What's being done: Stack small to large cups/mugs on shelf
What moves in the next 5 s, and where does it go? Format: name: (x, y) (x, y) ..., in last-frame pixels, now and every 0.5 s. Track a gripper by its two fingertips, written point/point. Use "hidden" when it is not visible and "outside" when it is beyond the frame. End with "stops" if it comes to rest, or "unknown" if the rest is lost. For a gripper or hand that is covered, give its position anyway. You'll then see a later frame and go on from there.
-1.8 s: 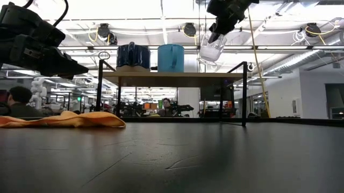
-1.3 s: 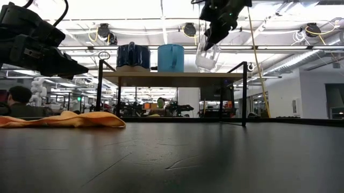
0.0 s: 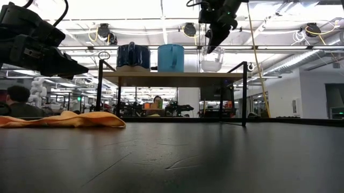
right gripper: (207, 53)/(209, 53) (207, 56)/(210, 55) (205, 57)/(208, 56) (203, 58)/(206, 56) (203, 58)/(205, 56) (202, 57)/(205, 56) (205, 59)/(208, 58) (203, 53)/(206, 51) (205, 43)/(210, 40) (218, 30)/(224, 29) (230, 17)/(238, 18)

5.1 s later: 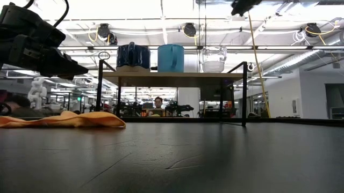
left gripper: (88, 70)/(71, 79) (88, 70)/(71, 79) (88, 70)/(71, 79) (88, 70)/(71, 79) (88, 70)/(71, 79) (88, 70)/(71, 79) (87, 69)/(72, 79) (78, 55)/(74, 72) (74, 48)/(71, 68) (72, 46)/(70, 67) (72, 42)/(70, 63)
right gripper: (232, 14)/(241, 16) (242, 22)/(254, 29) (252, 31)/(266, 42) (256, 40)/(274, 53) (257, 51)/(278, 64) (255, 57)/(277, 70) (254, 60)/(276, 73) (259, 53)/(275, 71) (268, 40)/(276, 63) (275, 35)/(280, 57) (275, 37)/(284, 57)

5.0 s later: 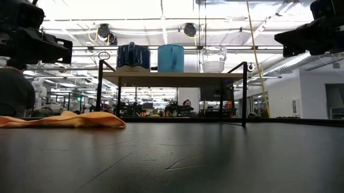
left gripper: (72, 42)/(70, 63) (72, 44)/(73, 62) (72, 46)/(77, 61) (72, 38)/(73, 57) (79, 38)/(71, 55) (70, 32)/(66, 53) (68, 33)/(64, 53) (69, 36)/(63, 53) (70, 39)/(63, 55) stops
right gripper: (275, 37)/(284, 57) (273, 39)/(283, 59) (271, 42)/(282, 61) (272, 42)/(282, 62) (273, 42)/(282, 62) (275, 39)/(282, 61) (275, 38)/(282, 61) (275, 38)/(282, 60) (275, 39)/(282, 62) stops

